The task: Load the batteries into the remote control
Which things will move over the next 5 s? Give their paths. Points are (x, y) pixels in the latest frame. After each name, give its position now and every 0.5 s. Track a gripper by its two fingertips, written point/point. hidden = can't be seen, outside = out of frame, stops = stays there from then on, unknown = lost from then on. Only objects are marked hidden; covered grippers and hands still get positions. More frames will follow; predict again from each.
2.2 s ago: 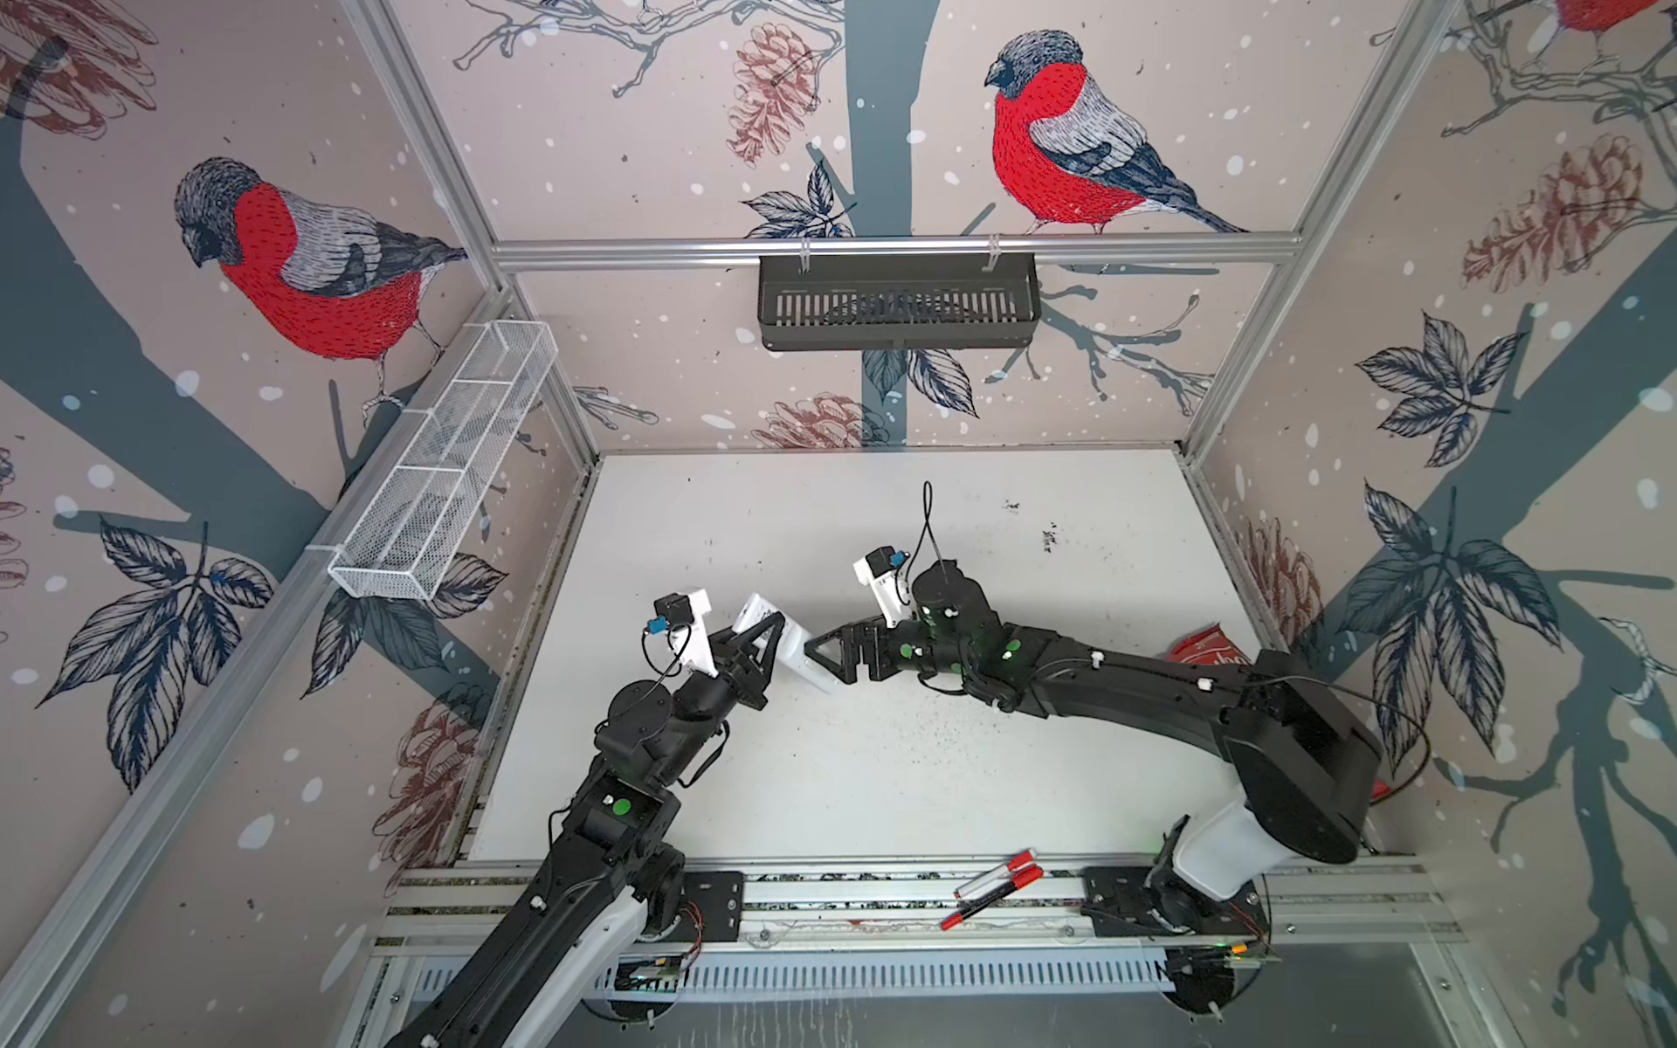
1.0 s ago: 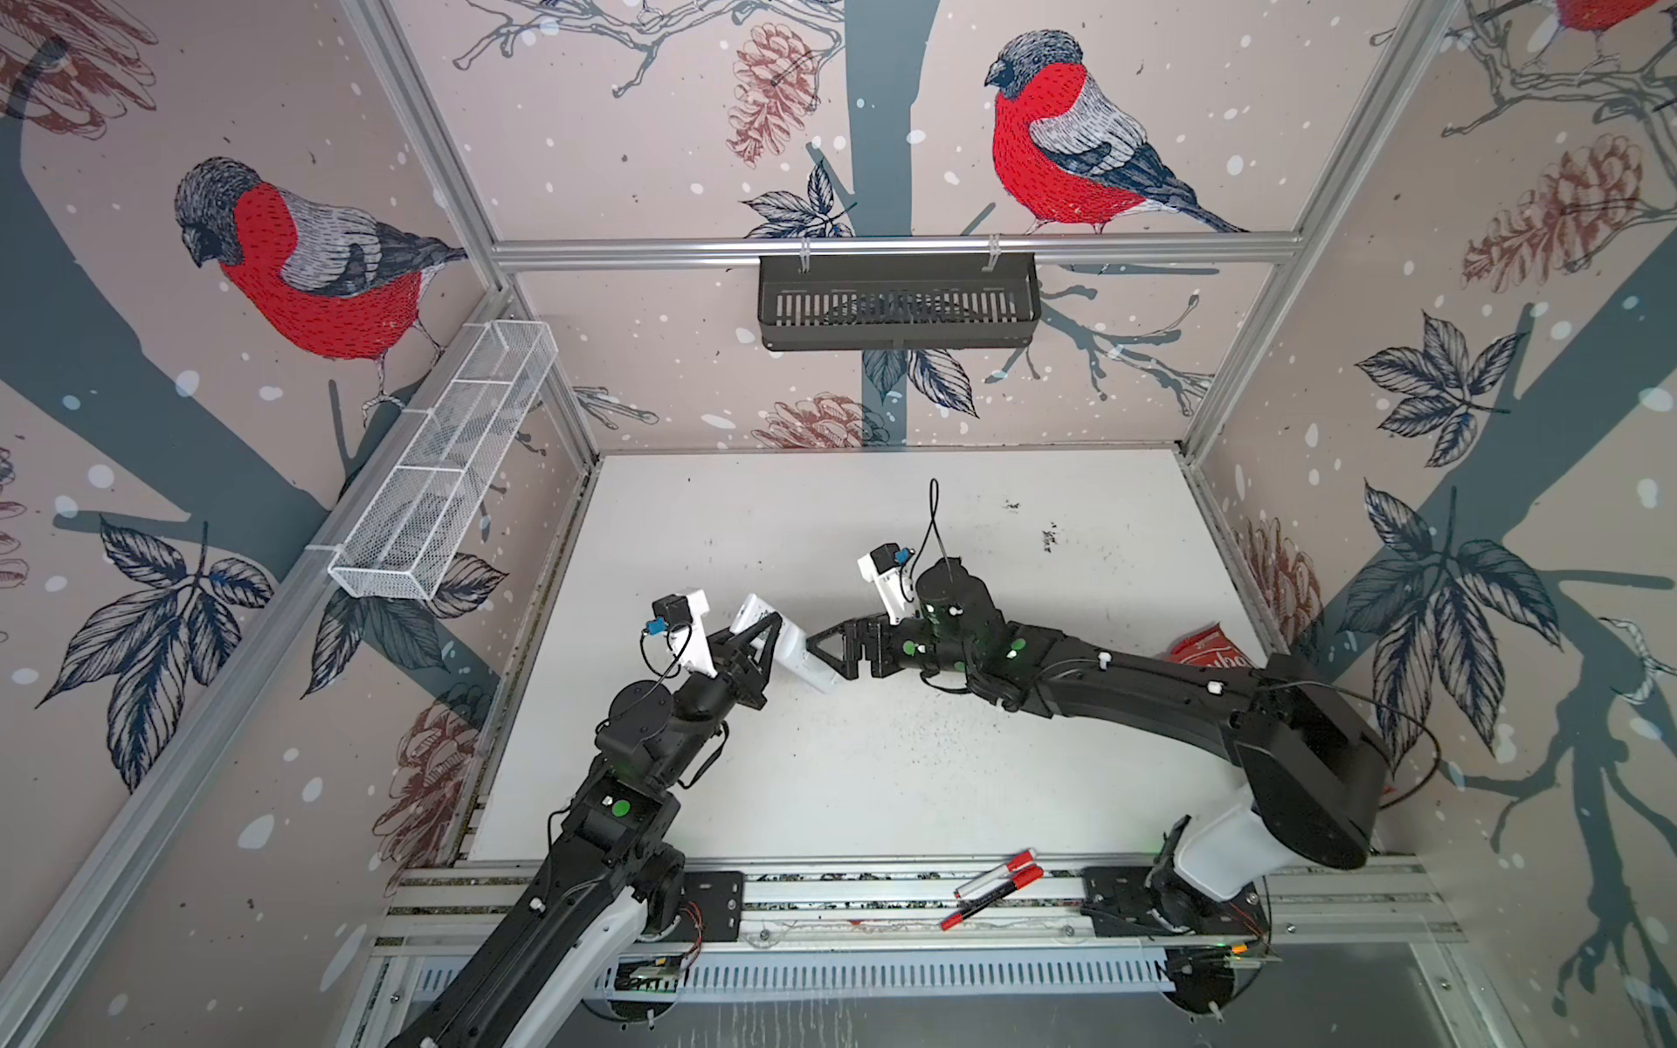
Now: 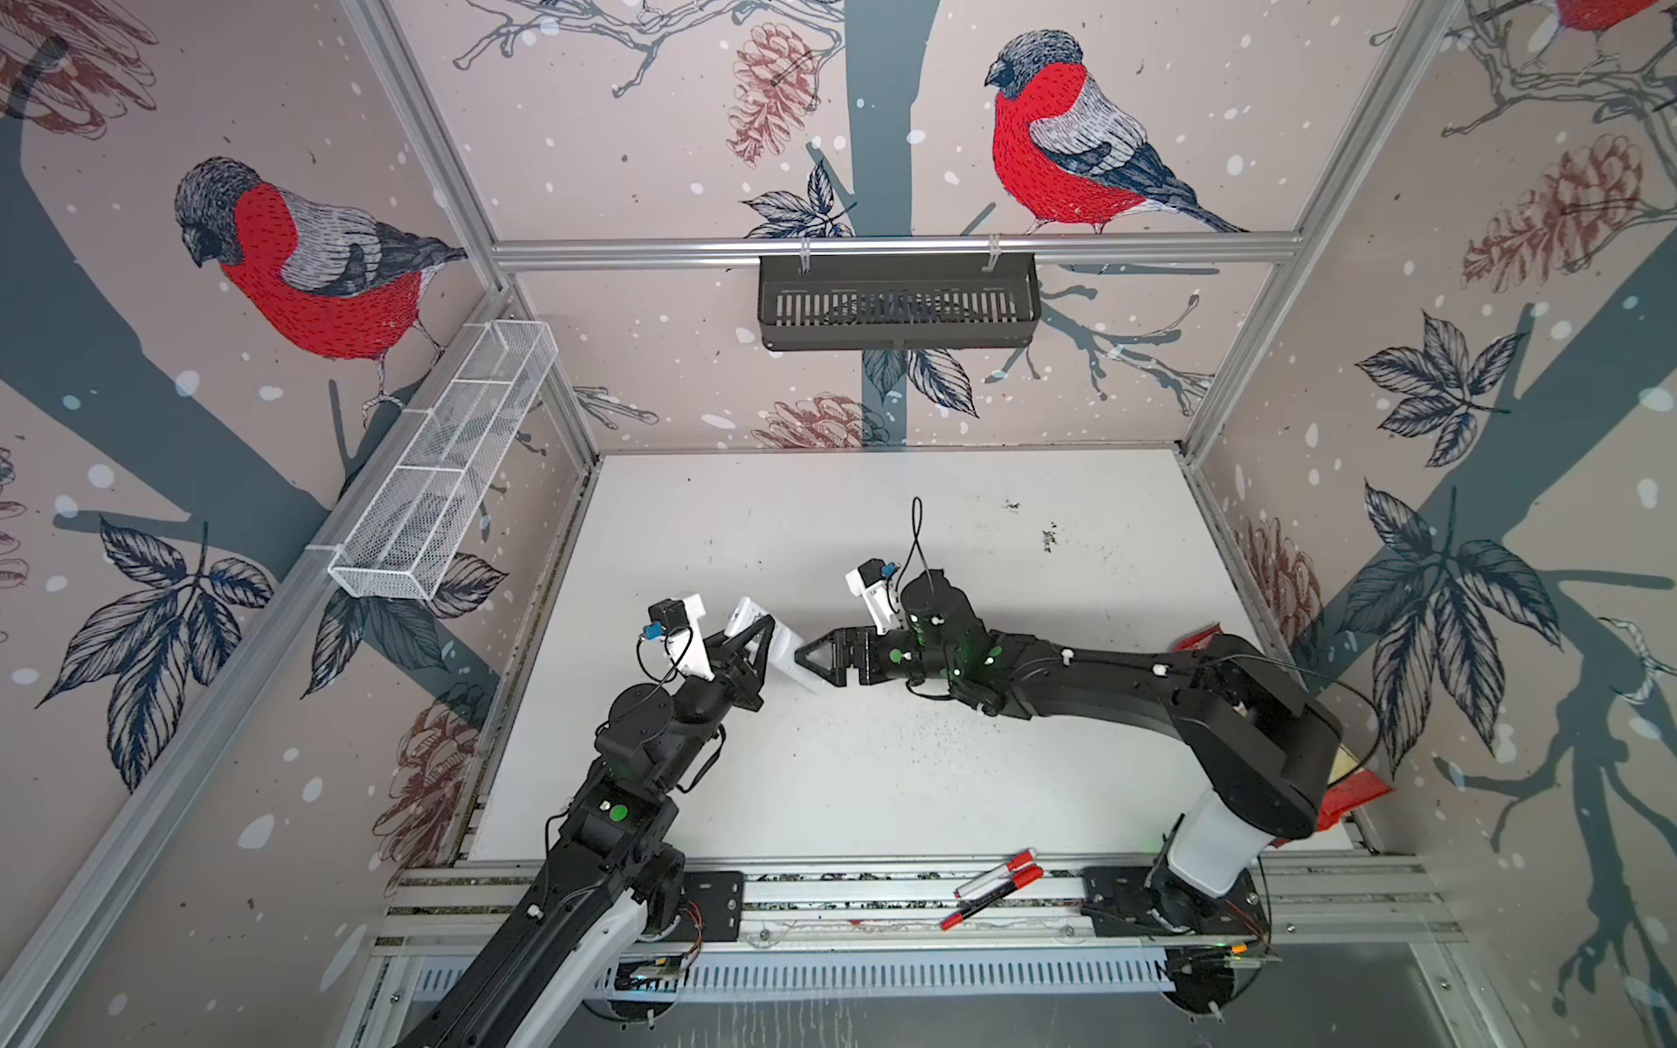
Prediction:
white remote control: (781, 645) (786, 652) (793, 662) (791, 671) (789, 675) (787, 678) (784, 679) (781, 679) stops
white battery cover: (810, 668) (814, 676) (822, 688) (817, 695) (815, 698) (813, 702) (809, 702) (804, 702) stops
right gripper: (794, 652)/(815, 673) (806, 658)/(823, 677) (831, 663)/(847, 683) (831, 674)/(847, 692) (821, 676)/(837, 693) (812, 678)/(827, 694) (802, 676)/(818, 692) (791, 673)/(810, 689) stops

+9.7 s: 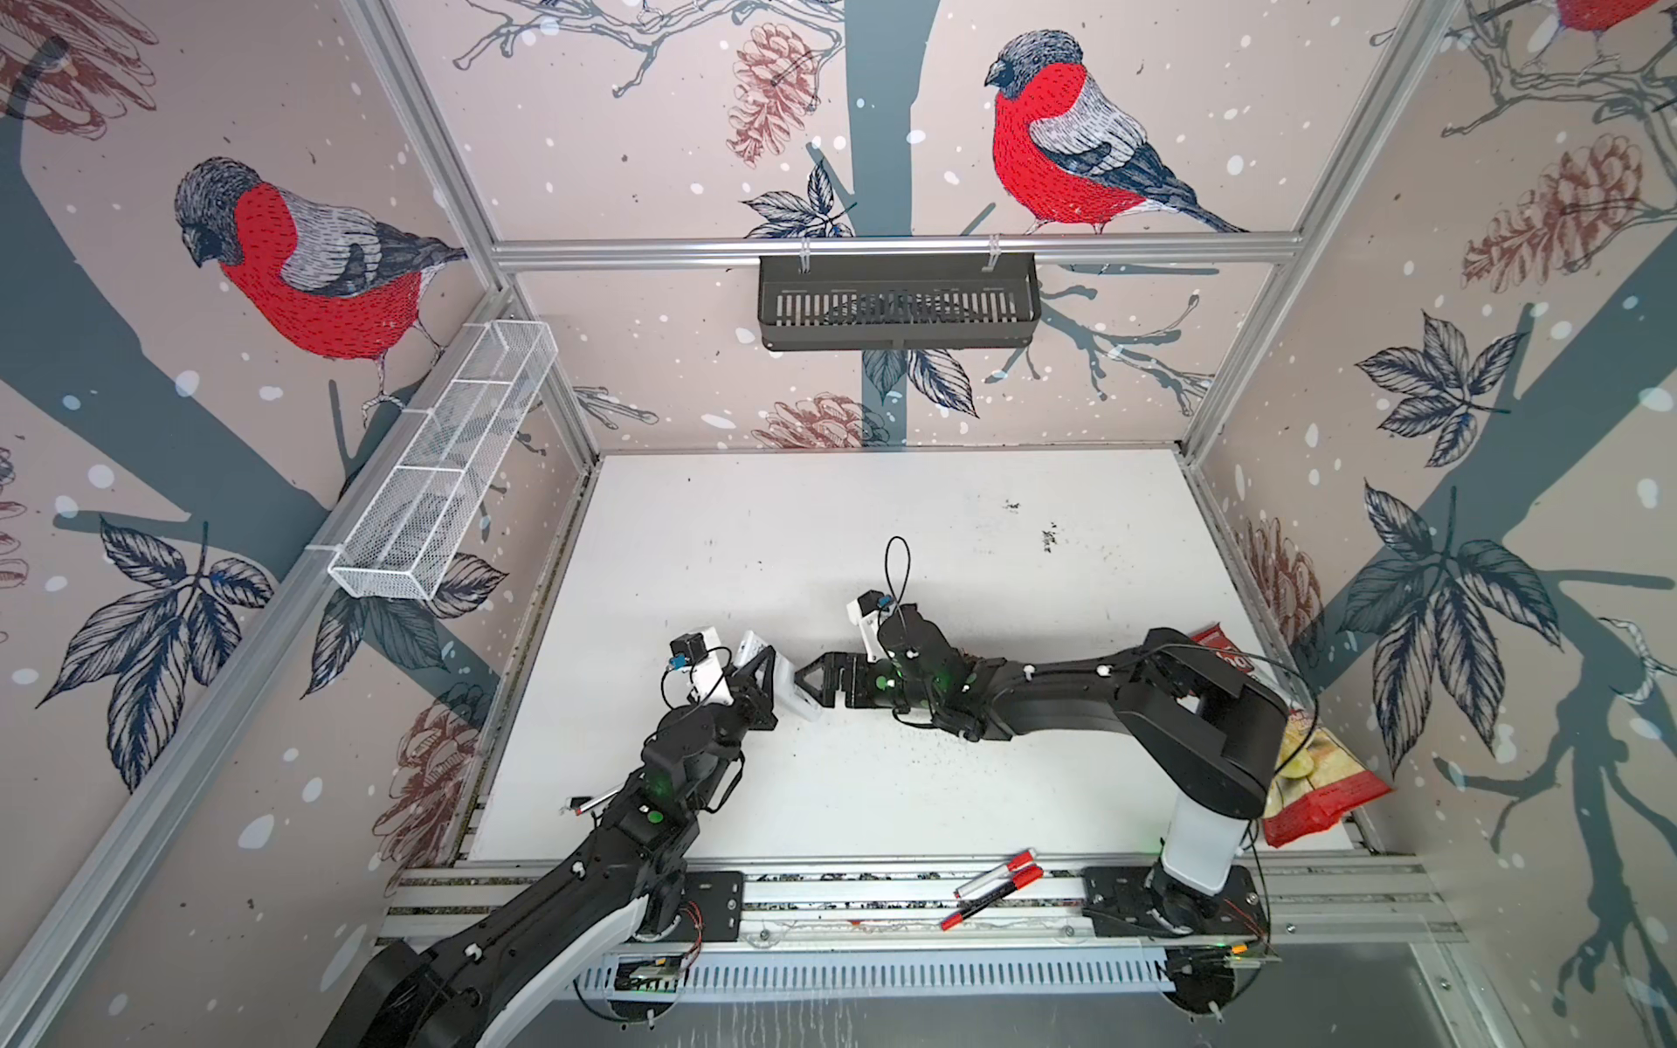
white battery cover: (807, 702) (807, 702) (807, 702) (804, 700) (803, 700) (801, 698) (798, 697) (797, 697) (797, 697) (818, 698) (854, 700)
right gripper: (794, 673)/(818, 702) (818, 705)/(859, 744) (804, 707)/(854, 739) (794, 701)/(846, 730) (794, 695)/(845, 724) (792, 691)/(841, 717) (789, 688)/(830, 709) (789, 686)/(814, 701) (792, 682)/(804, 691) (821, 678)/(830, 687) (867, 676)/(878, 689)

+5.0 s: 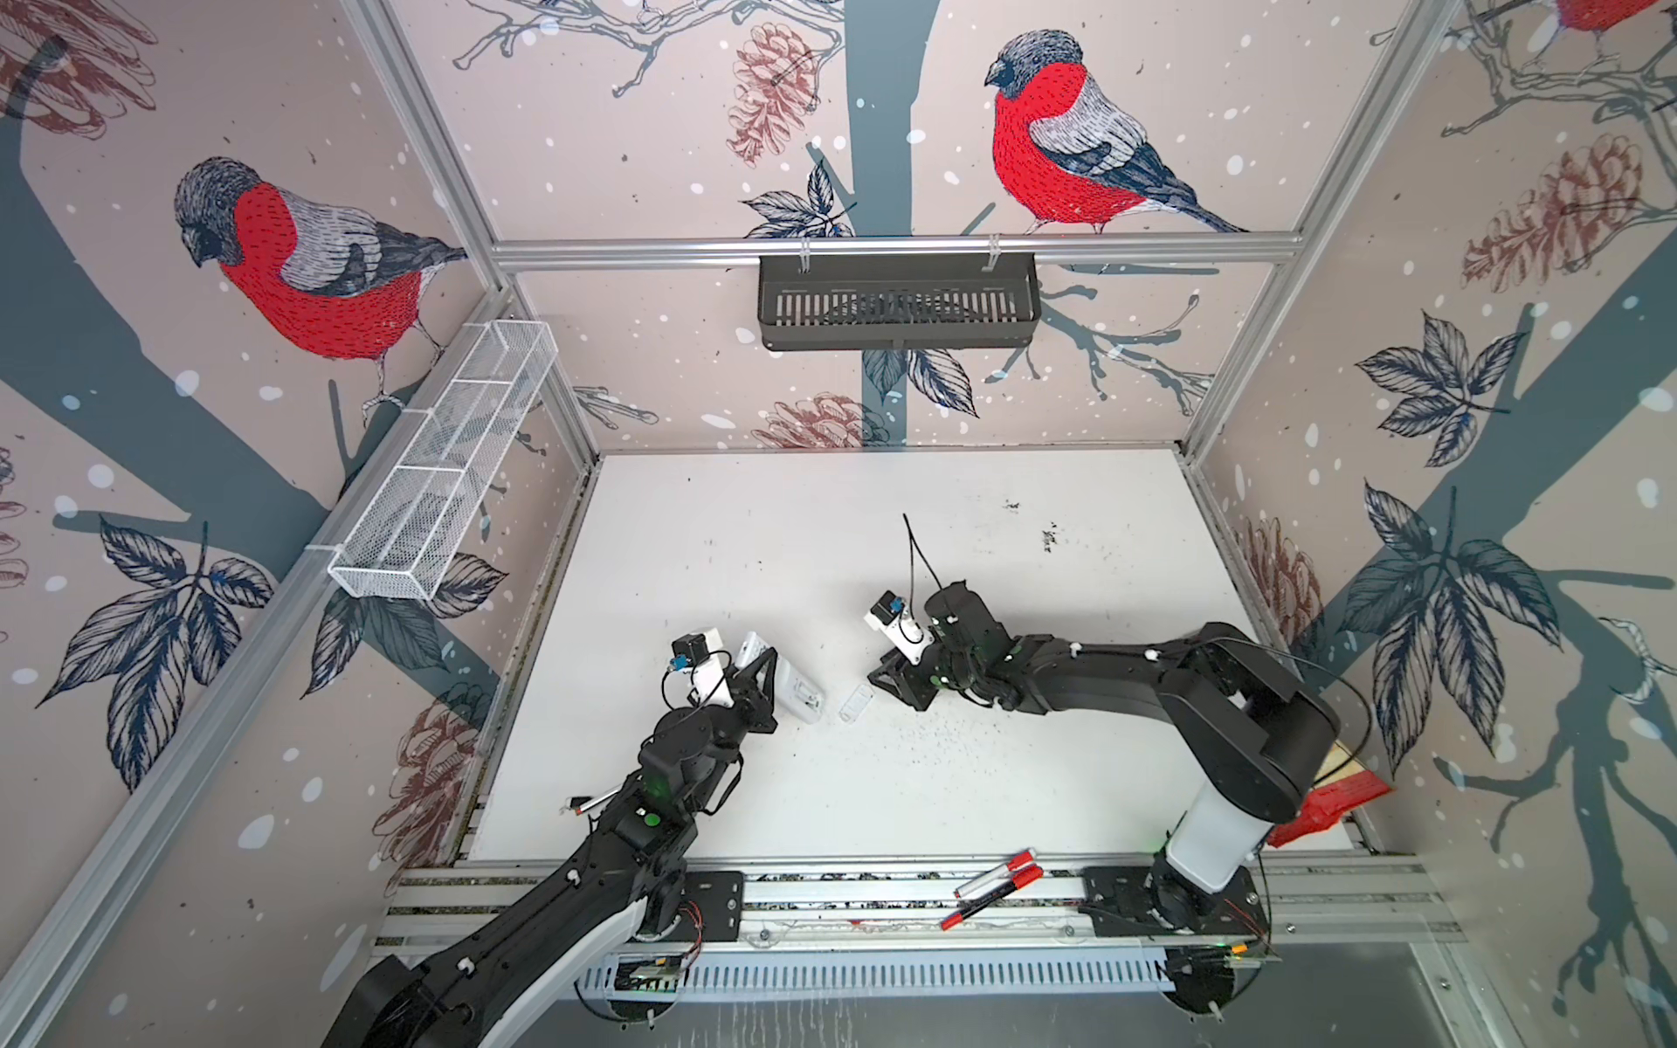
white remote control: (783, 679) (805, 680) (829, 676) (852, 673) stops
left gripper: (776, 647)/(763, 676) (799, 650)/(784, 679) (826, 647)/(808, 674) (854, 643)/(832, 667) (859, 647)/(836, 671) (851, 641)/(828, 667) stops
right gripper: (867, 676)/(878, 689) (915, 656)/(932, 678) (949, 646)/(969, 672) (956, 648)/(976, 673) (962, 649)/(983, 673) (972, 650)/(997, 679) (973, 655)/(1006, 688) (968, 655)/(994, 689) (967, 656)/(987, 688) (967, 648)/(985, 674) (963, 626)/(981, 646)

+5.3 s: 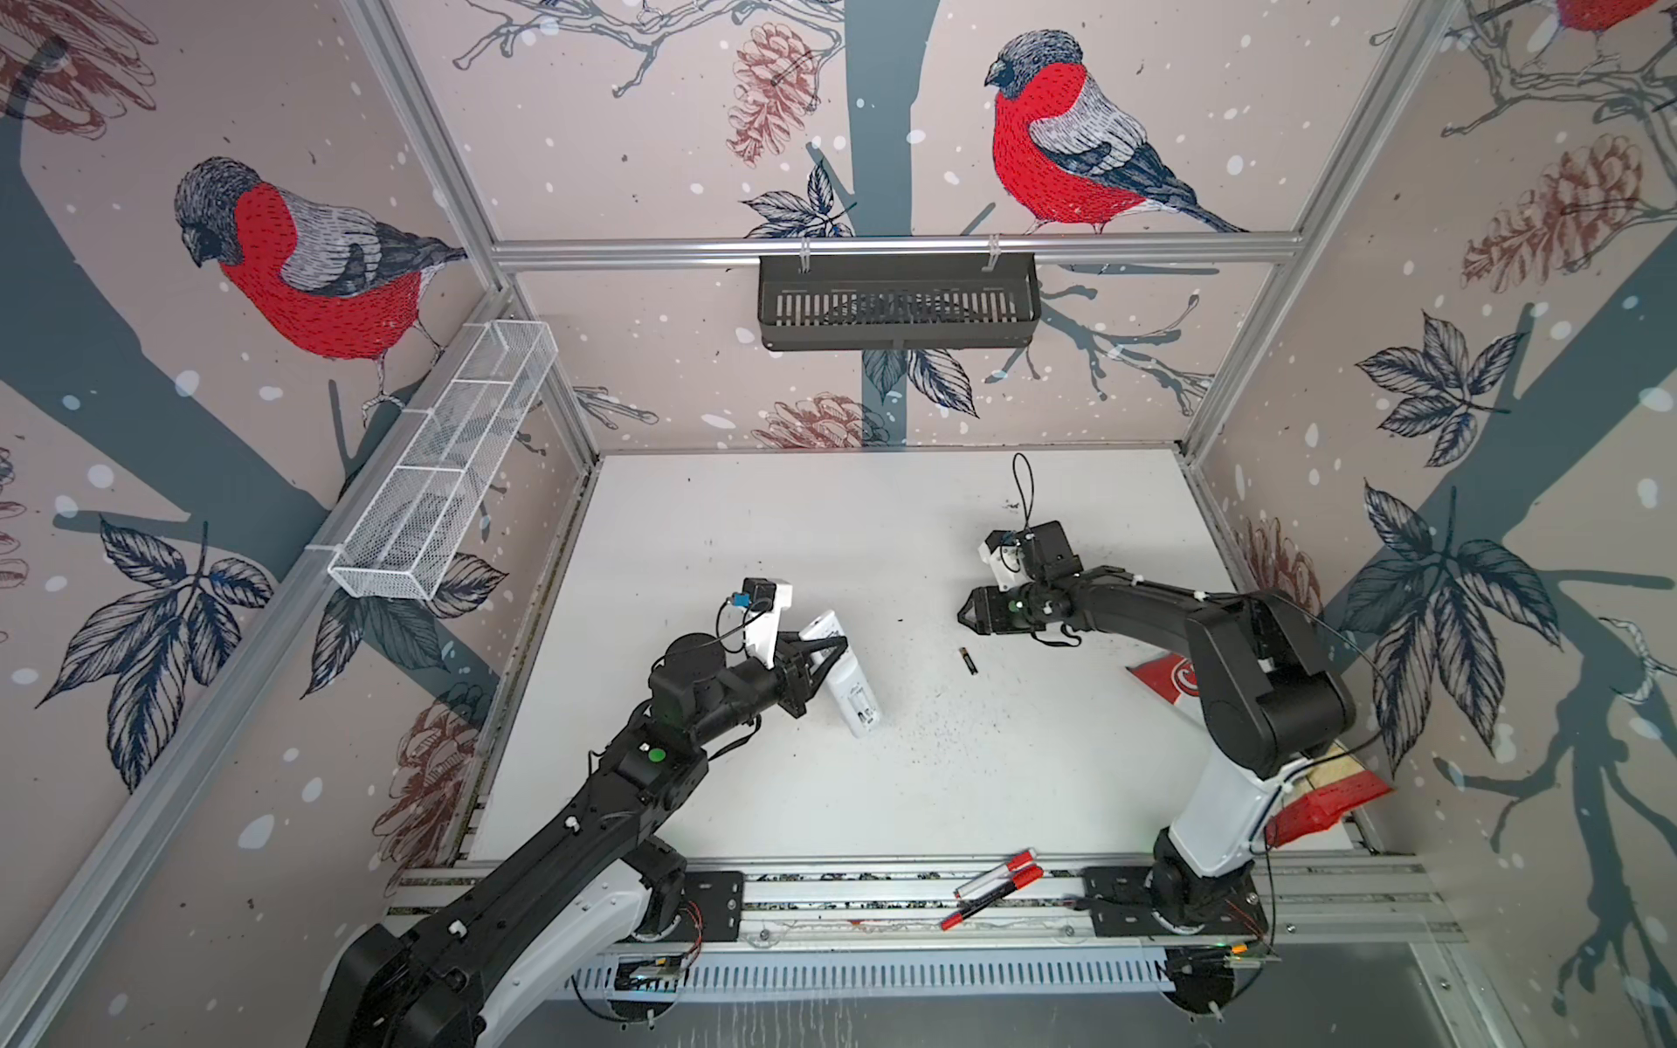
small black battery: (967, 660) (967, 660) (967, 660) (967, 660) (967, 660) (967, 660) (967, 660) (967, 660) (953, 663) (920, 671) (909, 700)
right gripper: (956, 613)/(975, 631) (953, 612)/(974, 631) (962, 619)/(982, 642) (966, 620)/(980, 645) (969, 621)/(978, 647) (969, 628)/(979, 654) (971, 633)/(982, 661) (978, 641)/(990, 673) (966, 655)/(979, 685) (925, 676)/(930, 686) (917, 707)/(922, 718)

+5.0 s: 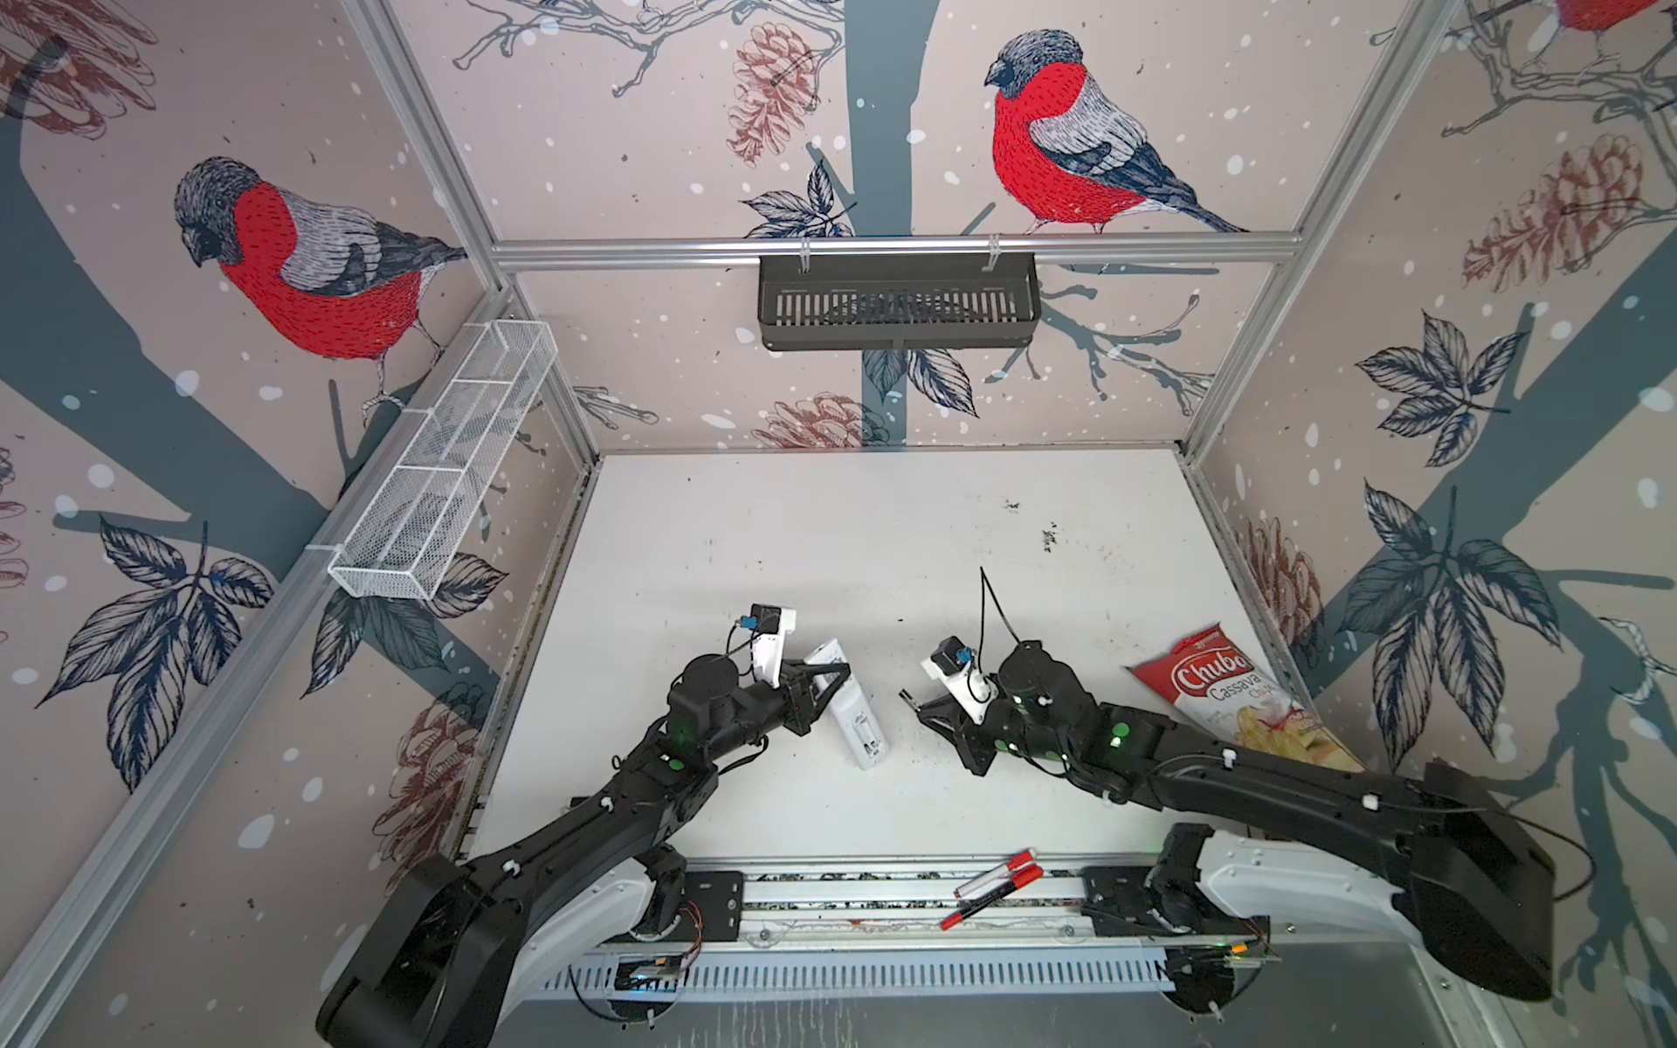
white remote control: (849, 702) (854, 710) (852, 704) (849, 698) (846, 692) (841, 678) (839, 674) (834, 668) (828, 661) stops
small black battery: (909, 700) (901, 736) (893, 732) (884, 727) (875, 723) (870, 709) (867, 703) (862, 695) (855, 687) stops
left gripper: (849, 665)/(828, 692) (852, 671)/(833, 697) (847, 665)/(829, 693) (843, 660)/(825, 688) (838, 655)/(820, 684) (831, 641)/(814, 670) (831, 637)/(812, 666) (826, 629)/(807, 658) (818, 624)/(800, 653) stops
right gripper: (917, 707)/(922, 718) (909, 741)/(914, 752) (900, 736)/(905, 747) (890, 731)/(895, 741) (880, 726)/(886, 736) (875, 711)/(880, 722) (873, 705)/(878, 716) (868, 697)/(873, 708) (860, 690)/(865, 700) stops

